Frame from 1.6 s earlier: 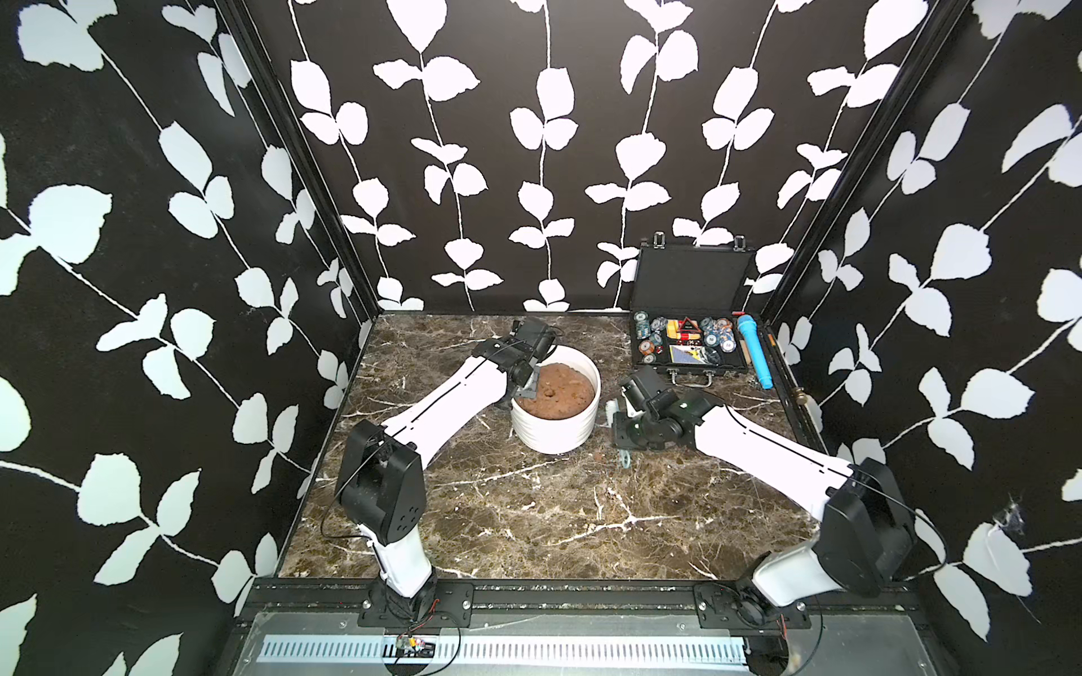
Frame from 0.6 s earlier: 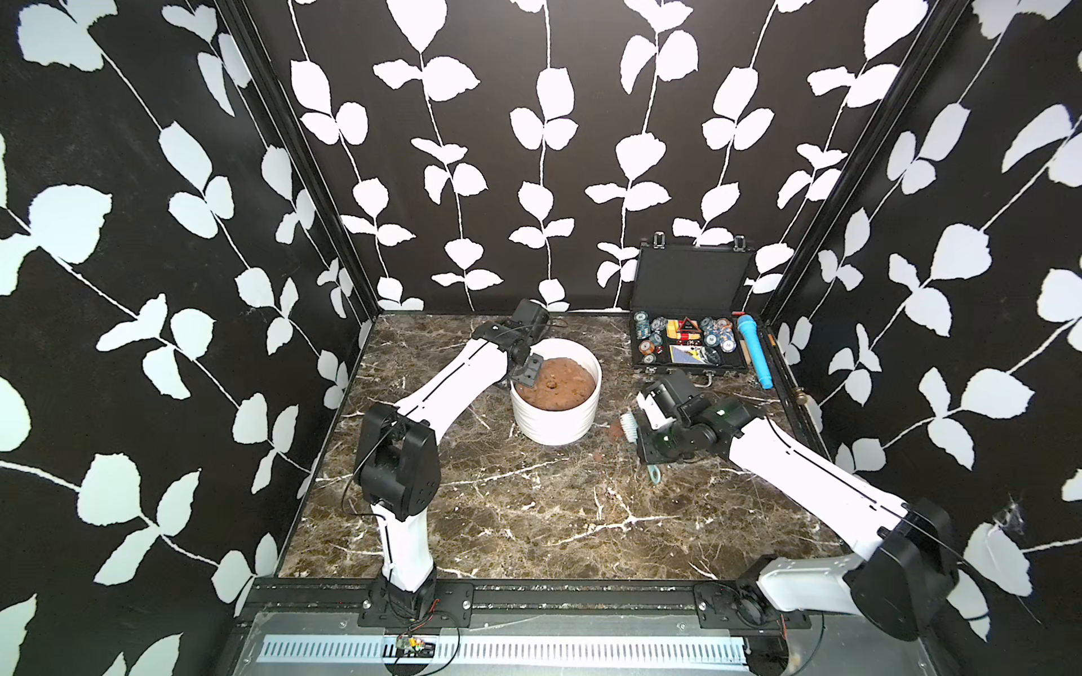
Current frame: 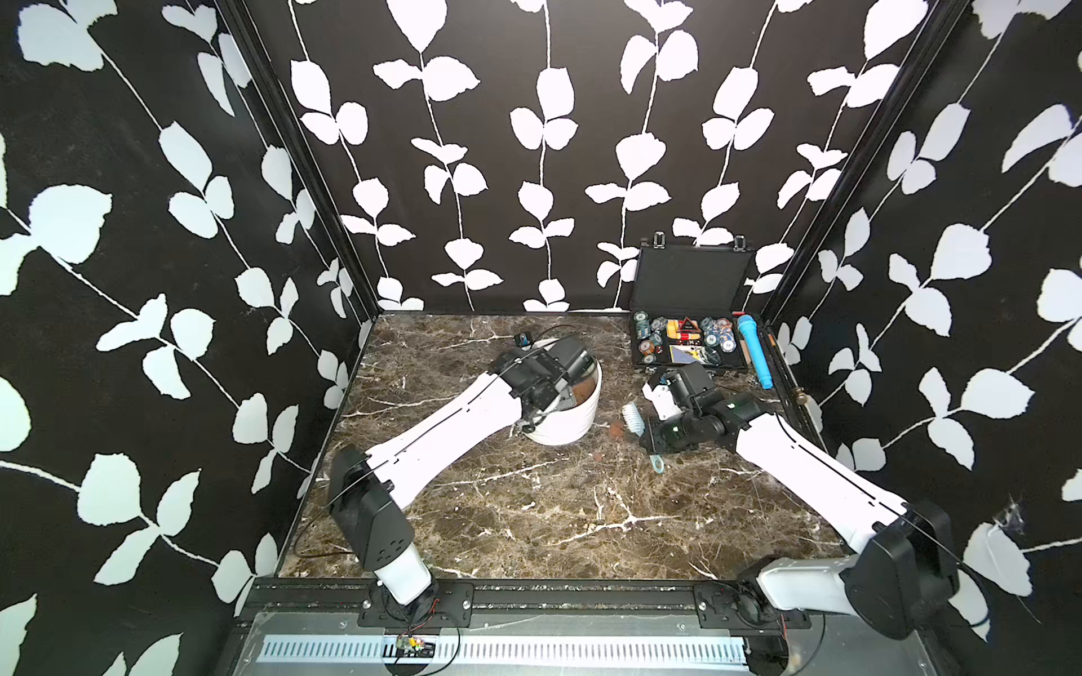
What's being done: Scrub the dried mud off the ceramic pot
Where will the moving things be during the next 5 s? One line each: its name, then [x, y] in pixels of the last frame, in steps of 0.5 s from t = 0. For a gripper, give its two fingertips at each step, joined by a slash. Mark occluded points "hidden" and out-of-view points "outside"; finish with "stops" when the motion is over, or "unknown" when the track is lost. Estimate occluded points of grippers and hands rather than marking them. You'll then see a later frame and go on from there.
teal and white scrub brush: [642, 436] [642, 434] [643, 437] [644, 450] [612, 488] [620, 475] [629, 462] [637, 450] [639, 448] [635, 445] [627, 441]
right gripper: [644, 446]/[653, 443] [644, 444]/[653, 441] [644, 447]/[653, 444] [644, 458]/[653, 455] [612, 497]/[620, 493] [620, 483]/[628, 480] [628, 470]/[636, 466] [636, 456]/[644, 453] [639, 456]/[647, 453] [636, 453]/[643, 450] [629, 448]/[636, 444]

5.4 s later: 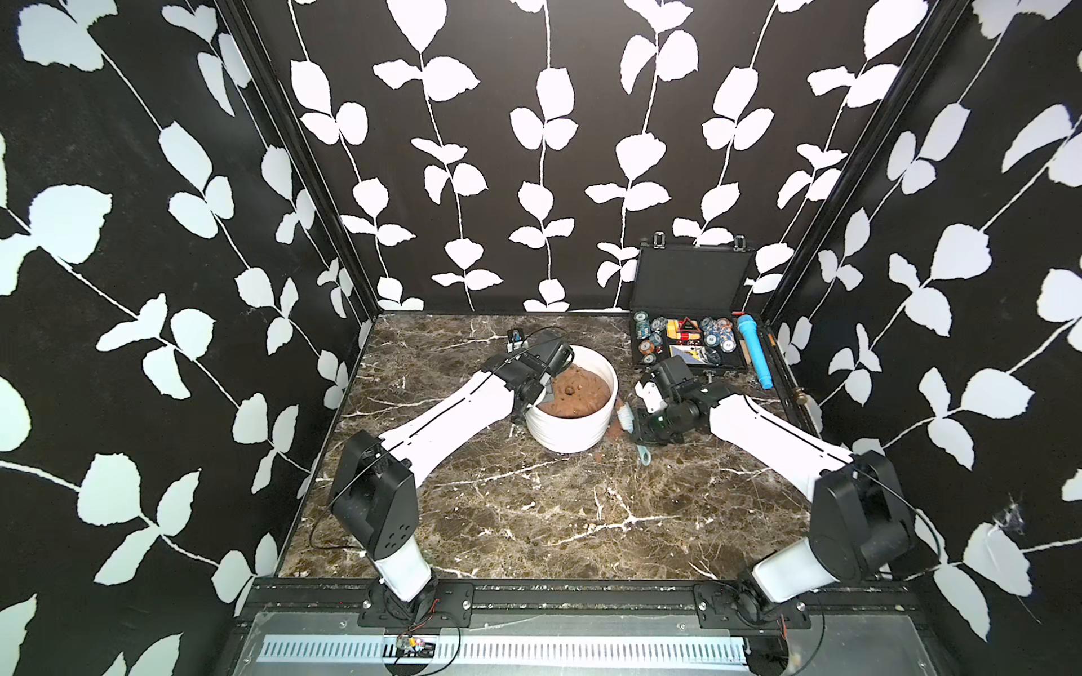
teal and white scrub brush: [634, 434] [637, 447] [633, 440] [636, 431] [641, 431] [632, 436] [634, 438] [636, 439] [626, 434] [646, 431] [658, 429]
left gripper: [538, 402]/[524, 411] [538, 402]/[524, 411] [538, 402]/[524, 411] [538, 402]/[524, 411] [538, 402]/[524, 411] [538, 402]/[524, 411] [538, 402]/[524, 411] [538, 402]/[524, 410] [538, 401]/[524, 409] [536, 397]/[522, 406] [527, 384]/[512, 385]
right gripper: [634, 439]/[642, 438] [637, 453]/[645, 450] [632, 445]/[640, 441] [635, 436]/[643, 433] [641, 439]/[650, 435] [632, 443]/[640, 439] [634, 445]/[642, 442] [636, 447]/[645, 443] [626, 439]/[634, 436] [644, 438]/[653, 434] [659, 439]/[668, 436]

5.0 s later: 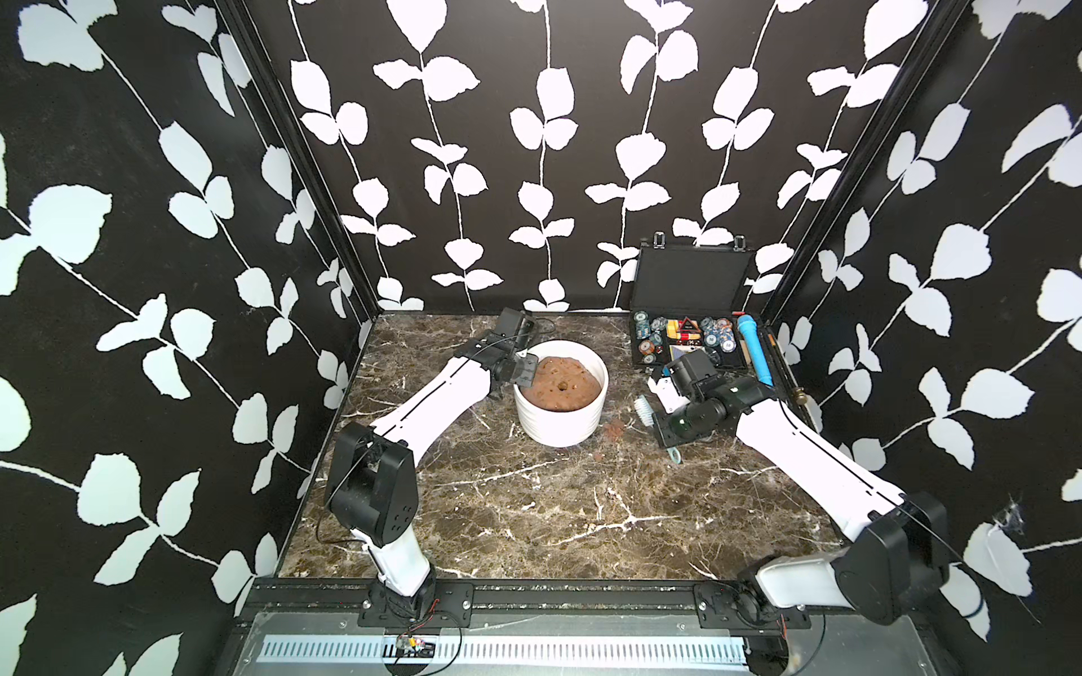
teal and white scrub brush: [658, 429] [658, 438] [642, 444] [636, 443] [638, 443] [640, 441] [649, 439] [661, 444] [664, 444] [658, 448] [656, 451]
left gripper: [527, 384]/[512, 385] [522, 370]/[511, 365] [516, 363]/[502, 357] [556, 436]/[526, 433] [544, 426]/[517, 444] [540, 417]/[520, 439] [531, 402]/[516, 417] [521, 390]/[506, 389] [529, 382]/[516, 379] [524, 383]/[508, 381] [520, 395]/[506, 391]
right gripper: [659, 439]/[668, 436] [659, 448]/[668, 444] [644, 453]/[653, 448] [637, 451]/[644, 446] [639, 450]/[647, 445] [642, 448]/[650, 443] [649, 448]/[658, 443] [663, 455]/[671, 451] [663, 456]/[671, 453] [653, 456]/[666, 454] [649, 460]/[666, 459]

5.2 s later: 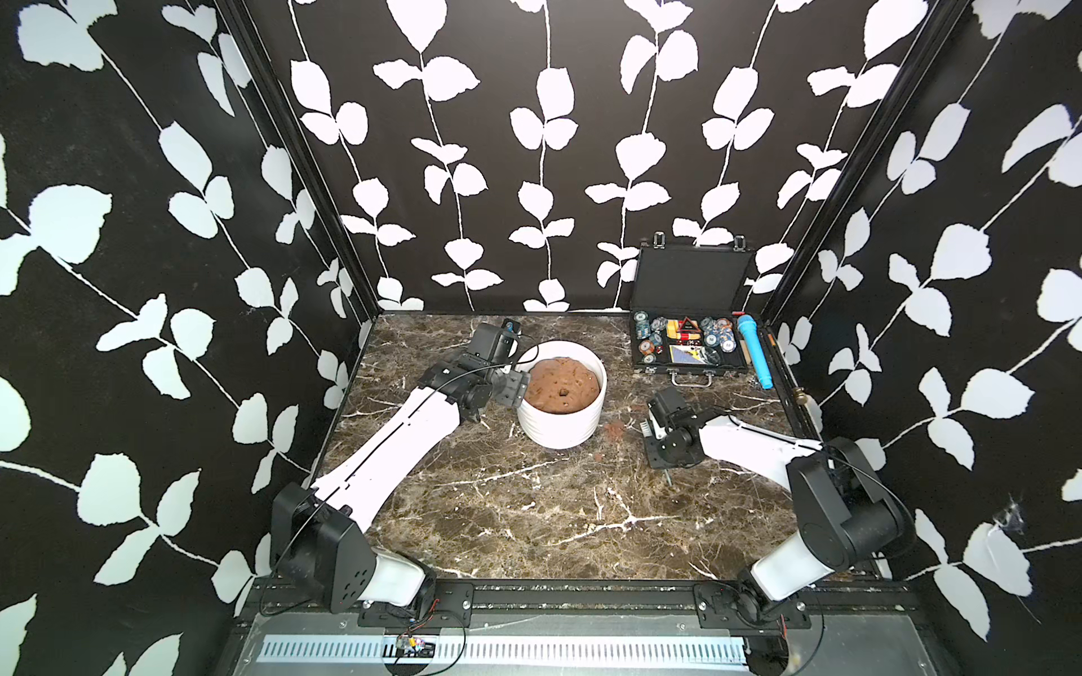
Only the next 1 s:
left gripper: [519, 402]/[506, 397] [494, 405]/[467, 400] [470, 408]/[429, 403]
right gripper: [649, 463]/[668, 461] [674, 441]/[704, 441] [698, 419]/[740, 421]

